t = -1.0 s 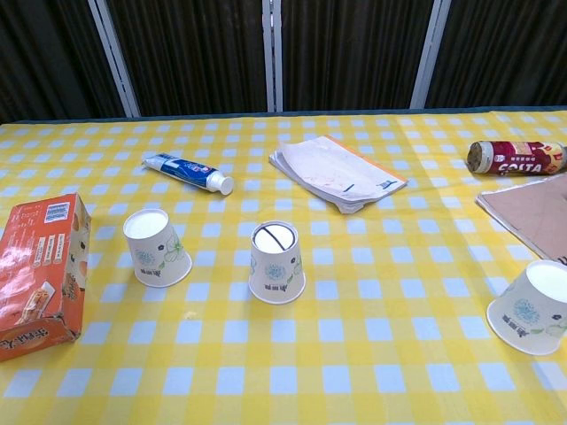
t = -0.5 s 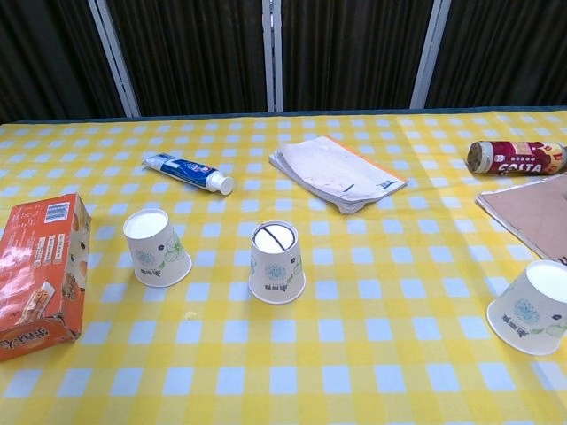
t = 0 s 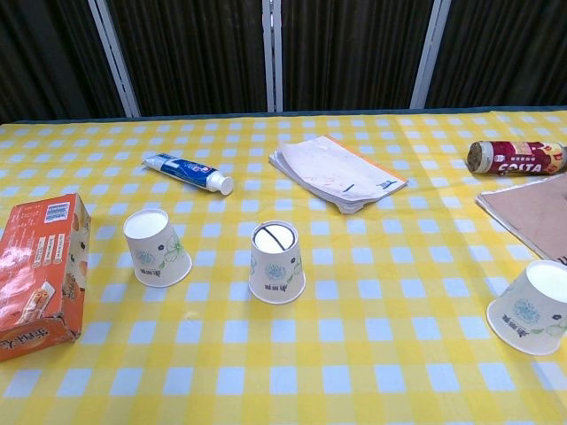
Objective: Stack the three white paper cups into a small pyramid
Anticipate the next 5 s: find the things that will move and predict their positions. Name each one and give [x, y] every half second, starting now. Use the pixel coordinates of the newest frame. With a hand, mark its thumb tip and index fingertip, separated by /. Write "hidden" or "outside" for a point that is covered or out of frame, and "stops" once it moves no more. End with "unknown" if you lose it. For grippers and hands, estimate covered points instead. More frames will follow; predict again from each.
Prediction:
white paper cup with floral print: [157, 249] [157, 249] [158, 249] [167, 249] [212, 256] [264, 261] [273, 263] stops
white paper cup with black-marked base: [276, 263] [276, 263] [276, 263] [276, 263] [278, 263] [326, 264] [335, 264] stops
left robot hand: outside [61, 212]/[104, 167] [114, 232]/[157, 190] [142, 248]/[176, 213] [189, 257]/[218, 223] [241, 263]/[270, 227] [219, 270]/[269, 192] outside outside outside outside
right robot hand: outside outside outside outside outside outside outside outside outside [565, 287]/[523, 233] [565, 299]/[513, 243]

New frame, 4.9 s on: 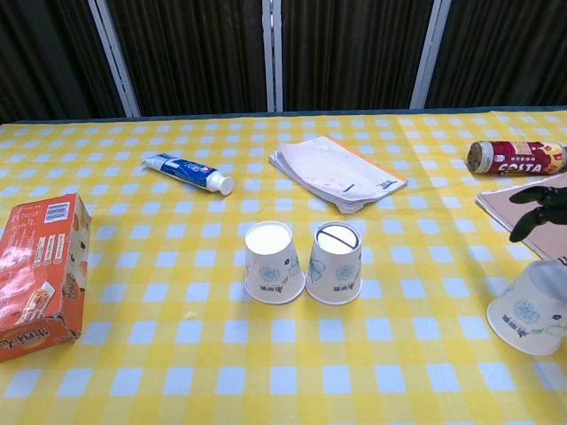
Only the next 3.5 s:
white paper cup with floral print: [533, 308] [528, 299] [499, 252] [424, 170] [335, 168] [306, 199] [304, 208] [303, 217]
right robot hand: [565, 296]/[512, 240] [561, 298]/[512, 245] [530, 252]/[492, 207] [452, 167]/[424, 125] [358, 165]/[333, 121] [327, 196]/[301, 153] [322, 206]/[299, 162] [319, 220]/[293, 172]

